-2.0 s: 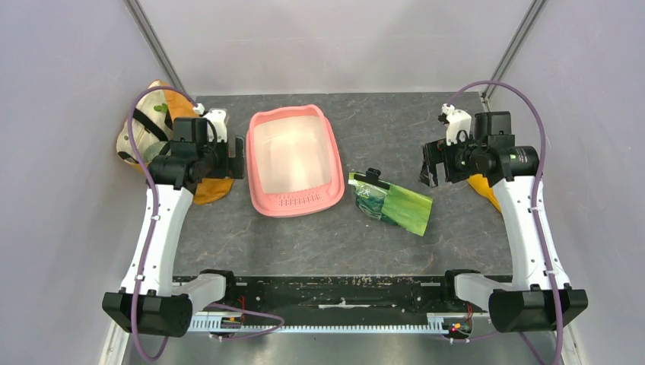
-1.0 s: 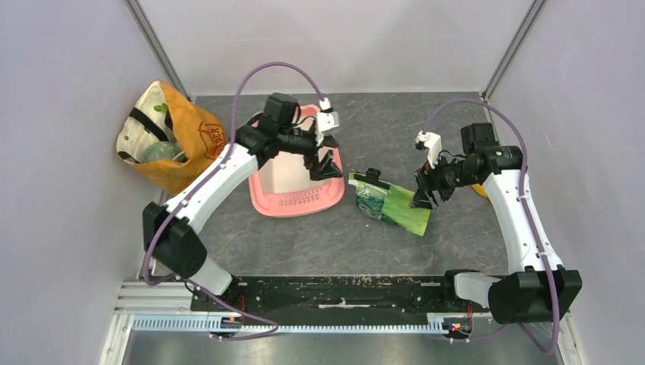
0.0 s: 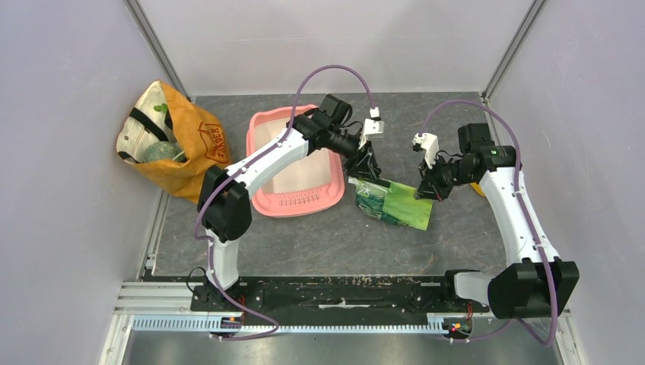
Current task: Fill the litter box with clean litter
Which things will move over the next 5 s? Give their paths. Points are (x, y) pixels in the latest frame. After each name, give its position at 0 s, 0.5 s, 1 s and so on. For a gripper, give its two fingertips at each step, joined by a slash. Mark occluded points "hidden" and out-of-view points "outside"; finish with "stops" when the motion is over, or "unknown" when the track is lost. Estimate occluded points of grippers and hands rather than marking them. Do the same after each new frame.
black bag clip: (372, 179) (372, 180) (362, 163) hidden hidden hidden (358, 238) stops
robot's left gripper: (377, 168)/(376, 179) (375, 176)/(375, 176) (362, 161)/(362, 161) (357, 230)/(357, 230) (362, 227)/(362, 243) (370, 197)/(371, 226) (395, 194)/(392, 218) (403, 195)/(403, 195) (405, 177)/(405, 177) (412, 178)/(412, 178) (419, 169)/(419, 175)
robot's right gripper: (416, 195)/(416, 195) (416, 194)/(416, 194) (416, 189)/(416, 189) (417, 184)/(417, 184) (417, 184)/(417, 184) (414, 184)/(414, 184) (409, 186)/(409, 186) (405, 187)/(414, 183) (428, 175)/(445, 160) (423, 182)/(436, 163) (423, 177)/(423, 177)

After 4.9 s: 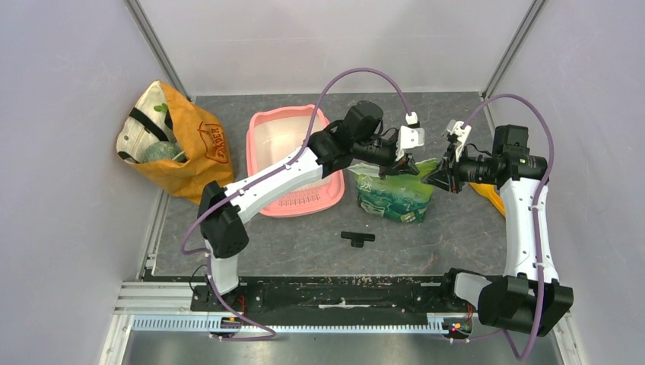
robot's left gripper: (419, 173)/(419, 173) (363, 145)/(367, 169) (355, 160)/(356, 175) (360, 170)/(360, 170) (362, 174)/(362, 174) (365, 161)/(365, 161) (357, 167)/(363, 182) (369, 152)/(376, 169) (368, 157)/(375, 175) (363, 165)/(372, 177) (365, 177)/(370, 179)
robot's right gripper: (423, 178)/(423, 177) (422, 174)/(422, 174) (422, 174)/(422, 174) (418, 179)/(425, 167) (419, 172)/(419, 172) (422, 157)/(422, 157) (415, 191)/(415, 191) (417, 183)/(417, 183) (417, 183)/(417, 183) (418, 181)/(418, 181) (418, 177)/(418, 177)

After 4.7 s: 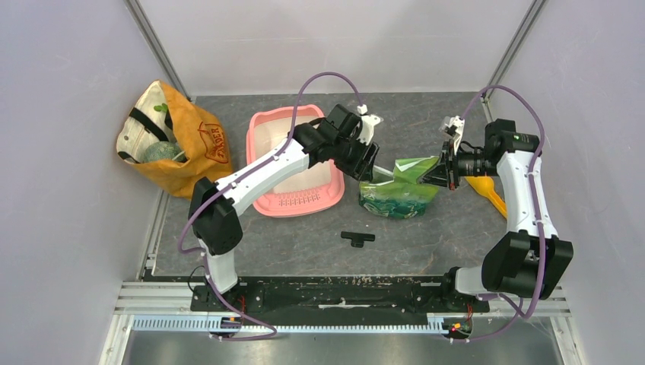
yellow scoop: (488, 192) (488, 192) (488, 192) (488, 192) (488, 192) (488, 192) (488, 192) (488, 192) (488, 192) (487, 192) (492, 159)
robot's left gripper: (359, 171)/(372, 179) (376, 176)/(376, 176) (388, 175)/(388, 175) (384, 166)/(384, 166) (373, 163)/(386, 167) (361, 156)/(381, 162) (354, 142)/(373, 151) (336, 108)/(355, 121) (337, 109)/(355, 123) (337, 111)/(355, 125) (325, 107)/(342, 114)
robot's right gripper: (418, 179)/(418, 179) (414, 174)/(414, 174) (405, 167)/(405, 167) (411, 162)/(411, 162) (410, 172)/(412, 167) (415, 174)/(425, 154) (440, 140)/(459, 121) (488, 158)/(511, 152) (488, 200)/(507, 195) (487, 205)/(503, 199) (487, 203)/(492, 201)

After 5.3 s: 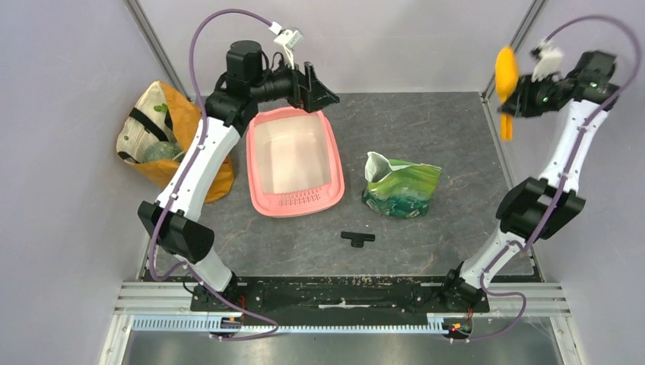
yellow scoop: (506, 89) (480, 35) (446, 50) (424, 59) (401, 76) (382, 118) (381, 124) (379, 114) (370, 113) (365, 116) (362, 123)
robot's left gripper: (323, 89)/(339, 98) (368, 78)/(373, 100) (402, 101)/(405, 118) (409, 111)/(409, 112) (366, 100)/(369, 105) (342, 117)/(342, 124) (343, 119)/(343, 126) (295, 82)/(313, 100) (314, 107)/(313, 100) (327, 112)/(324, 107) (333, 119)/(332, 115)
robot's right gripper: (500, 109)/(505, 108) (462, 44)/(463, 42) (426, 66)/(426, 64) (404, 82)/(404, 79) (424, 79)/(439, 75) (413, 107)/(429, 106) (408, 120)/(409, 120) (407, 114)/(407, 114) (397, 115)/(397, 115) (392, 113)/(392, 113) (390, 121)/(390, 121)

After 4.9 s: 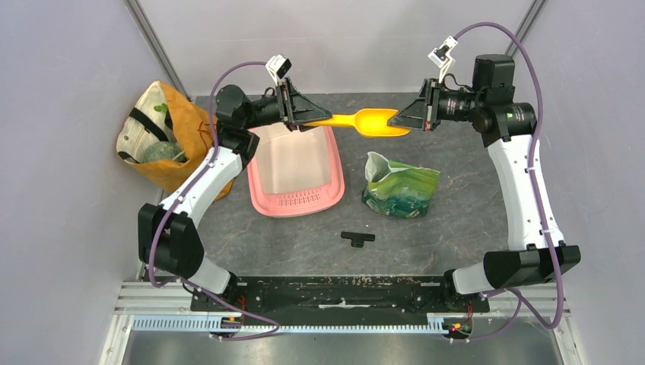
yellow scoop: (362, 122) (362, 126) (362, 127) (360, 127) (357, 127) (339, 144) (332, 159) (344, 159) (358, 155) (368, 167) (369, 177)
robot's left gripper: (333, 118)/(332, 114) (333, 124)/(332, 119) (333, 129)/(332, 124) (335, 130)/(334, 126) (332, 130)/(332, 127) (313, 142)/(316, 141) (308, 159)/(311, 159) (326, 154)/(331, 155) (344, 150)/(350, 151) (357, 163)/(362, 164) (356, 175)/(362, 175)
robot's right gripper: (390, 121)/(390, 121) (390, 124)/(390, 124) (390, 125)/(390, 125) (389, 126)/(389, 126) (387, 120)/(399, 119) (436, 126)/(456, 115) (433, 186)/(447, 164) (425, 187)/(433, 173) (423, 166)/(423, 166) stops

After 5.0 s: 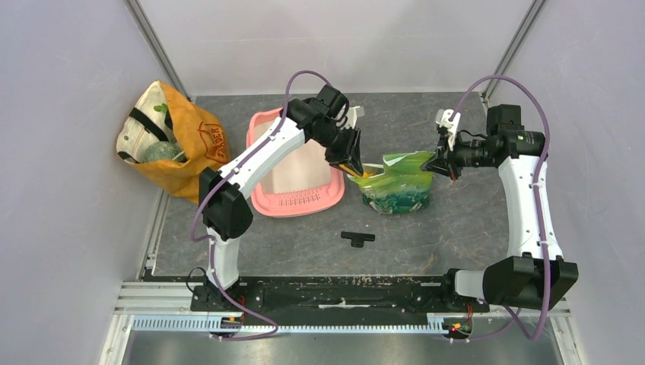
yellow scoop: (369, 177) (369, 178) (369, 176) (370, 173) (373, 174) (376, 176) (380, 181) (375, 181) (357, 175) (341, 169) (330, 168)
robot's left gripper: (356, 174)/(362, 174) (355, 172)/(361, 172) (354, 170)/(359, 170) (355, 164)/(360, 164) (360, 171)/(366, 171) (366, 175)/(371, 174) (370, 186)/(375, 184) (360, 182)/(364, 179) (340, 175)/(342, 172) (326, 173)/(327, 170) (314, 172)/(315, 169)
robot's right gripper: (421, 166)/(421, 166) (419, 186)/(425, 168) (419, 171)/(419, 171) (418, 165)/(418, 165) (408, 164)/(408, 164) (401, 161)/(401, 161) (399, 163)/(399, 163) (399, 162)/(399, 162) (397, 157)/(397, 157) stops

